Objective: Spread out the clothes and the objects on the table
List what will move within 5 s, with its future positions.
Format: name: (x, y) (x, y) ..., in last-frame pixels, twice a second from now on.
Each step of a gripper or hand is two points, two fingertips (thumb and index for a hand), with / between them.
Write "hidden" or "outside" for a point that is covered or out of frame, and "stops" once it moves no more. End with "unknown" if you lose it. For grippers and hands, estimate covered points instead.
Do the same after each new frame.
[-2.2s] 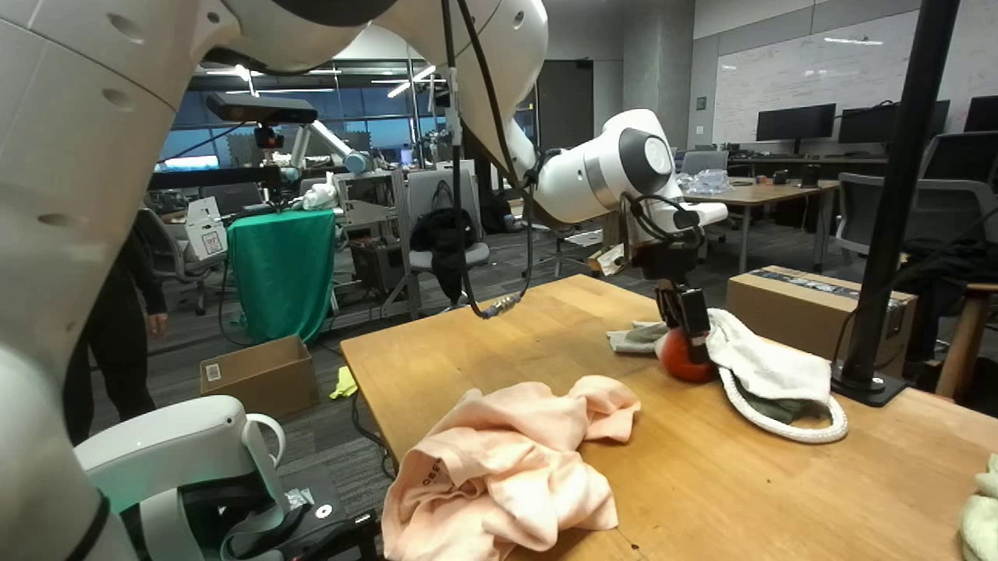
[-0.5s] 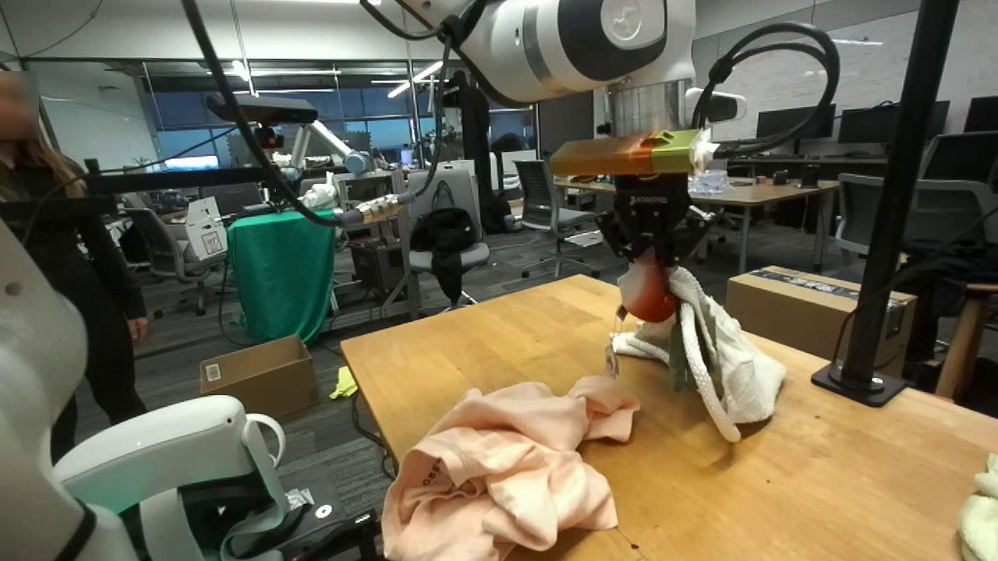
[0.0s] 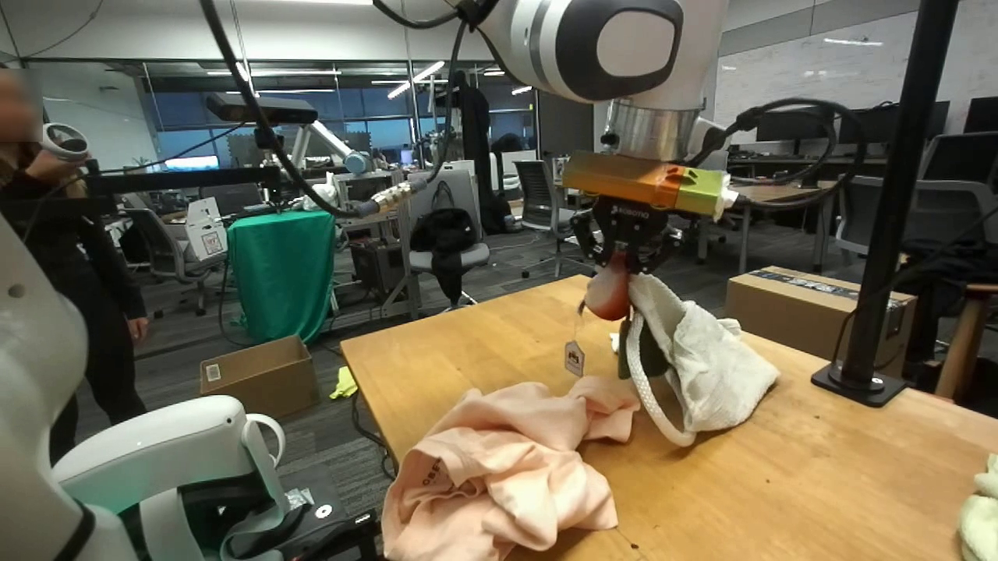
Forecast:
red plush radish with green leaves: (625, 315) (580, 324) (552, 321) (526, 318) (502, 318) (495, 325) (489, 329) stops
white towel: (703, 358) (670, 357) (640, 346) (613, 337) (590, 335) (585, 335) (584, 336) (588, 337) (608, 338) (629, 342) (650, 347)
white rope: (663, 383) (612, 389) (581, 374) (557, 362) (544, 360) (540, 360) (538, 360) (538, 360) (539, 361) (545, 363) (550, 366)
hand on the left: (62, 150)/(78, 167) (100, 154)/(116, 165) outside outside outside outside outside outside outside outside outside
gripper: (619, 296)/(606, 292) (567, 308)/(557, 305) (535, 306)/(527, 303) (511, 313)/(504, 309) (487, 312)/(481, 307) (489, 313)/(471, 301) (511, 312)/(477, 290) (556, 323)/(515, 308) (608, 316)/(564, 317) (652, 308)/(608, 325) (684, 313)/(637, 337)

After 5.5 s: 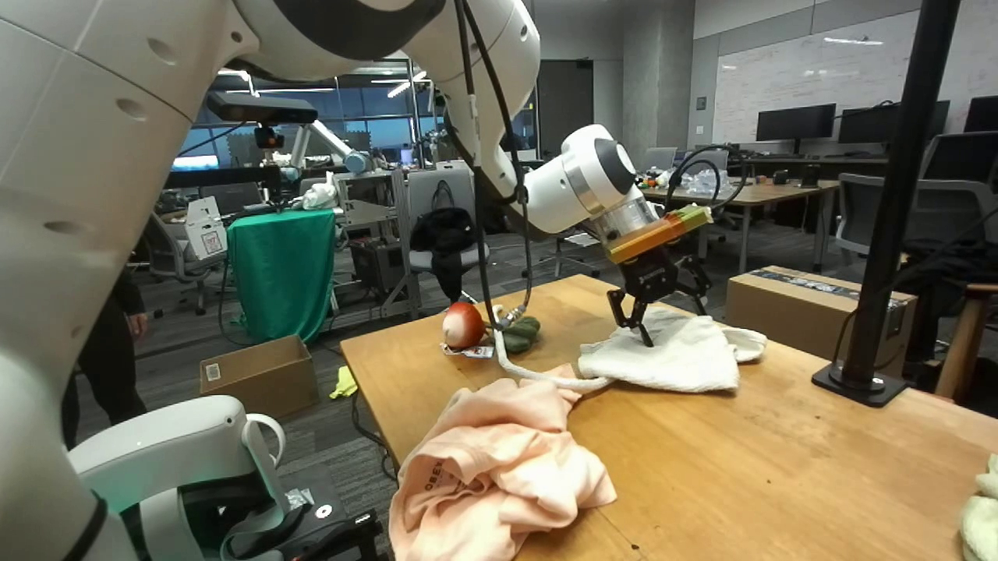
white towel: (672, 352) (699, 352) (723, 353) stops
white rope: (557, 368) (572, 368) (584, 368) stops
hand on the right: (133, 333)/(142, 335) (135, 332)/(144, 334) (139, 330)/(148, 332) (141, 329)/(150, 330) (143, 329)/(153, 331) (146, 330)/(156, 332) (150, 331)/(159, 332) stops
gripper: (703, 321)/(653, 345) (738, 313)/(687, 340) (771, 308)/(718, 339) (788, 295)/(733, 325) (749, 299)/(694, 322) (699, 291)/(644, 308) (683, 321)/(639, 327) (672, 351)/(638, 350) (654, 353)/(627, 346) (639, 353)/(614, 338) (652, 378)/(623, 357)

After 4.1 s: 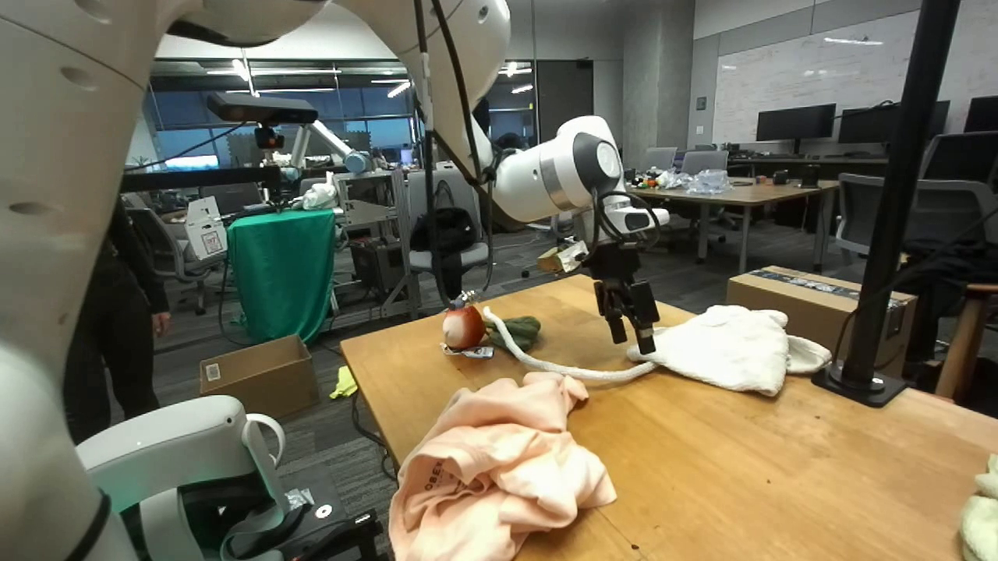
white towel: (728, 349) (728, 349) (728, 349) (728, 349) (728, 349) (730, 349) (731, 349) (732, 349) (740, 348) (743, 341) (748, 325)
white rope: (591, 368) (591, 368) (591, 368) (591, 368) (591, 368) (592, 369) (592, 370) (593, 371) (597, 359) (609, 333) (633, 310)
gripper: (648, 352)/(622, 343) (640, 358)/(615, 342) (659, 383)/(628, 360) (677, 394)/(637, 366) (678, 391)/(635, 366) (679, 396)/(635, 371) (666, 389)/(640, 374) (653, 378)/(648, 375) (657, 363)/(652, 361) (663, 322)/(659, 321) (692, 282)/(688, 282)

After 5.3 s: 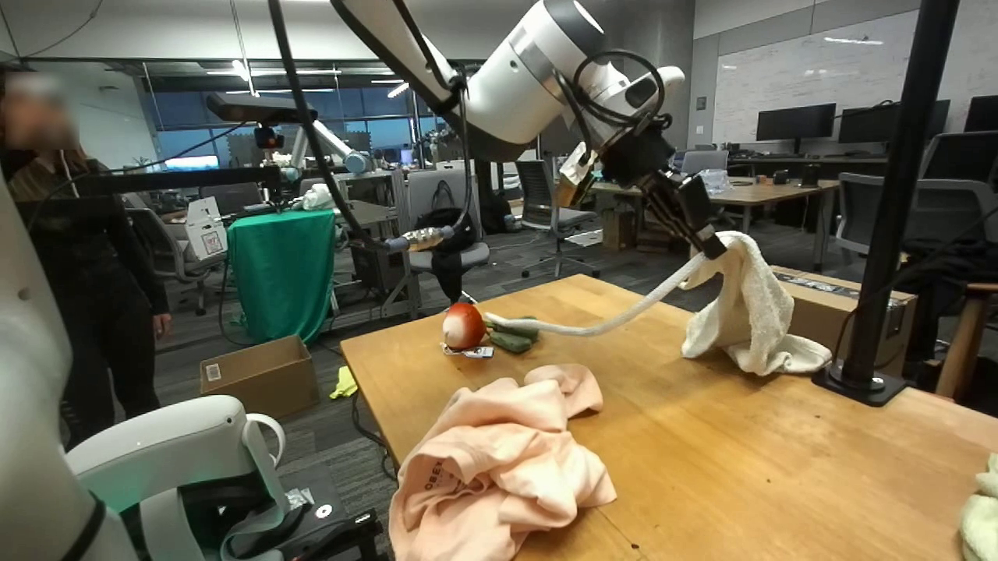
white towel: (750, 315) (771, 306) (773, 347) stops
white rope: (647, 298) (694, 264) (733, 228) (760, 190) (744, 181) (680, 194) (660, 205) (651, 216) (643, 228) (630, 243) (611, 261)
hand on the left: outside (39, 62)/(69, 90) (36, 59)/(55, 79) (32, 48)/(47, 62) (50, 44)/(75, 61) (94, 45)/(114, 59) outside outside outside outside outside
gripper: (719, 255)/(716, 256) (766, 194)/(762, 196) (798, 133)/(794, 137) (820, 84)/(817, 89) (792, 74)/(789, 78) (717, 104)/(714, 108) (692, 126)/(688, 130) (687, 123)/(683, 127) (682, 135)/(678, 138) (661, 164)/(657, 167) (661, 190)/(656, 193)

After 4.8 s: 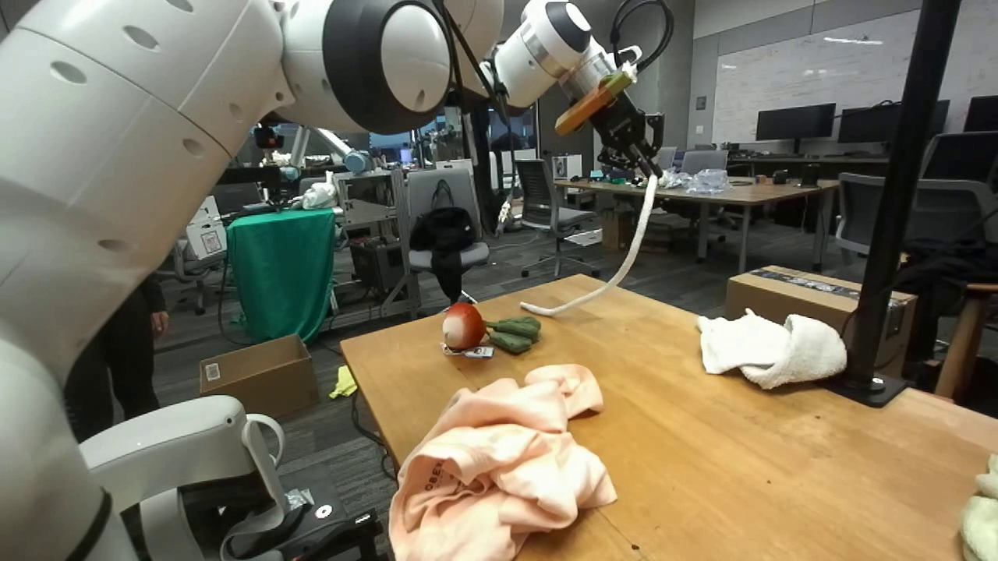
white rope: (622, 252) (595, 273) (572, 291) (575, 290) (582, 287) (590, 284) (579, 289) (577, 294) (577, 296) (574, 284) (585, 268)
gripper: (662, 176)/(657, 179) (640, 220)/(635, 223) (613, 240)/(608, 242) (627, 243)/(622, 245) (651, 243)/(647, 245) (663, 236)/(658, 238) (639, 253)/(635, 255) (633, 264)/(629, 265) (629, 267)/(625, 268) (631, 251)/(626, 252) (627, 226)/(622, 226)

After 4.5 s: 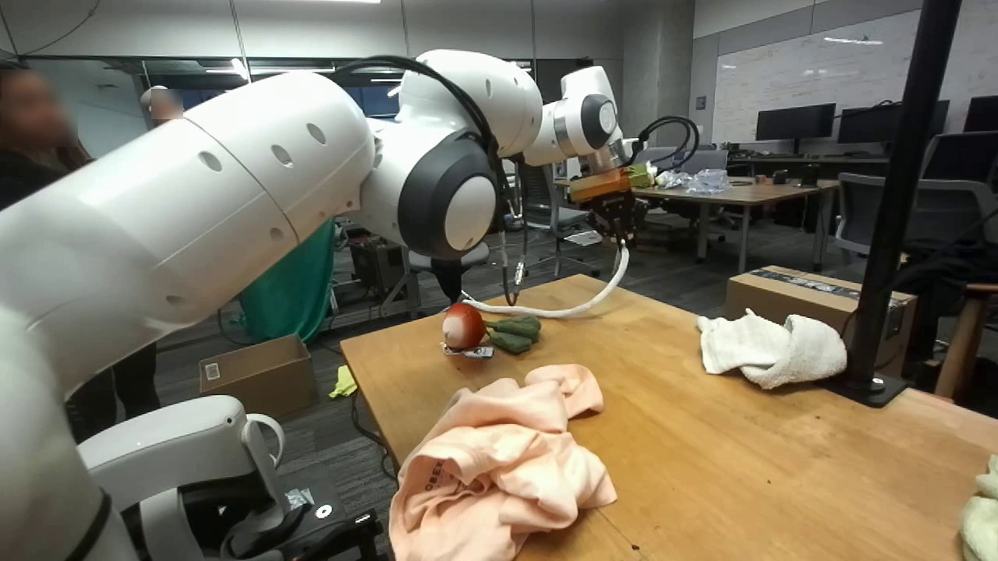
white rope: (574, 284) (586, 267) (597, 250) (609, 246) (603, 266) (595, 280) (593, 288) (588, 301) (582, 308) (577, 316) (577, 316)
hand on the left: (161, 103)/(181, 111) (159, 97)/(181, 105) (158, 91)/(181, 100) (155, 100)/(176, 106) (144, 118)/(164, 123) (144, 125)/(164, 130) (154, 137)/(181, 142) (157, 140)/(182, 145) (162, 150)/(184, 153) outside (165, 157)/(189, 156)
gripper: (630, 249)/(625, 250) (627, 224)/(622, 224) (637, 193)/(634, 193) (656, 187)/(652, 187) (649, 228)/(644, 229) (649, 250)/(644, 251) (646, 263)/(641, 264) (638, 284)/(633, 285) (625, 288)/(621, 288) (619, 313)/(615, 313) (620, 314)/(616, 314)

